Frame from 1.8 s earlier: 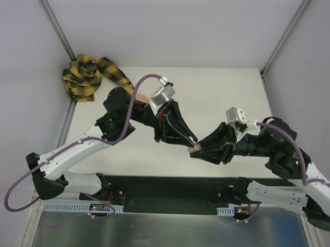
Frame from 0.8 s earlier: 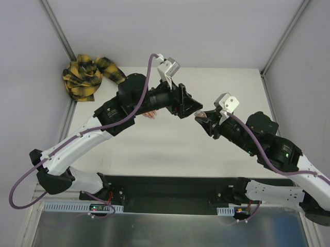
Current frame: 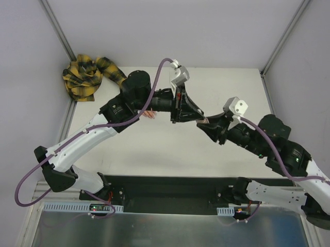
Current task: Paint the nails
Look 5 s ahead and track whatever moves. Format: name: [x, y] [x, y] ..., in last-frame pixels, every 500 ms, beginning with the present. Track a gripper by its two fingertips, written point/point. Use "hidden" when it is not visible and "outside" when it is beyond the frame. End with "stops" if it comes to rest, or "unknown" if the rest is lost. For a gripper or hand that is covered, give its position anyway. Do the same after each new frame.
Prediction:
nail polish bottle with white cap: [203, 118] [195, 136] [193, 125] [193, 116] [194, 112] [192, 123] [189, 140] [191, 109] [189, 104] [182, 101] [180, 101]
robot's left gripper: [205, 116]/[206, 118] [201, 132]/[195, 144] [193, 99]/[201, 109] [189, 95]/[199, 104] [193, 99]/[197, 103] [203, 122]/[203, 124] [201, 118]/[199, 133] [183, 93]/[196, 105] [189, 91]/[195, 95] [190, 92]/[190, 93] [185, 91]/[188, 100]
robot's right gripper: [197, 123]/[200, 119] [187, 150]/[188, 144] [189, 127]/[191, 122] [188, 119]/[191, 115] [190, 114]/[193, 111] [191, 132]/[193, 127] [183, 141]/[183, 136] [183, 117]/[186, 113] [185, 108]/[188, 105] [177, 103]/[178, 101] [176, 108]/[177, 105]

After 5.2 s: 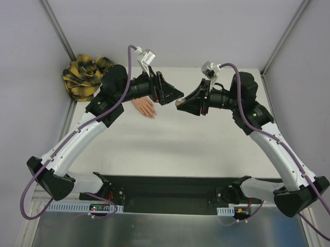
nail polish bottle with white cap: [180, 102] [177, 104] [177, 116] [178, 121] [182, 113] [185, 107] [185, 106] [181, 125] [180, 122] [181, 112] [183, 107]
robot's left gripper: [176, 88]/[184, 94] [172, 91]/[179, 92] [183, 99]/[184, 100] [184, 115]/[184, 118] [174, 94]/[181, 102] [177, 93]/[187, 98] [185, 97]/[188, 99] [182, 122]/[182, 124] [178, 107]/[180, 119] [177, 100]/[186, 109] [180, 98]/[186, 103]
robot's right gripper: [178, 106]/[179, 103] [174, 106]/[176, 103] [174, 112]/[176, 109] [173, 130]/[173, 126] [179, 112]/[181, 109] [180, 110]/[183, 107] [181, 109]/[184, 106] [177, 134]/[177, 129] [178, 131]/[178, 126] [177, 115]/[179, 111] [178, 113]/[181, 109]

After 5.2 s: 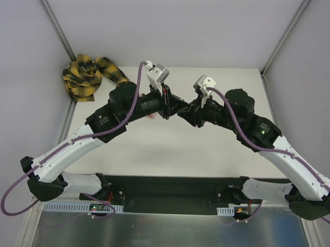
nail polish bottle with white cap: [183, 107] [178, 126] [179, 129] [180, 126] [180, 125] [177, 123] [150, 128] [126, 136] [125, 138] stops
robot's left gripper: [186, 102]/[187, 103] [181, 124]/[180, 126] [175, 110]/[174, 123] [172, 109]/[175, 119] [178, 116]/[182, 125] [180, 117]/[181, 118] [144, 118]/[146, 118] [120, 131]/[122, 130] [121, 133]/[122, 132] [120, 135]/[122, 134] [121, 136]/[122, 136]
robot's right gripper: [179, 112]/[181, 108] [173, 134]/[173, 130] [176, 137]/[176, 132] [178, 132]/[179, 127] [177, 131]/[178, 126] [177, 133]/[181, 119] [191, 134]/[206, 119] [190, 138]/[205, 124] stops

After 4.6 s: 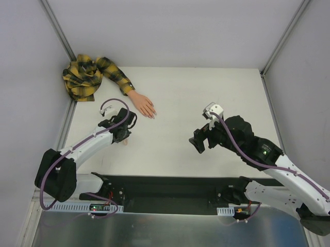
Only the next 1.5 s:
robot's left gripper: [120, 136]/[122, 135] [121, 136]/[123, 135] [120, 136]/[123, 135] [118, 133]/[131, 126]

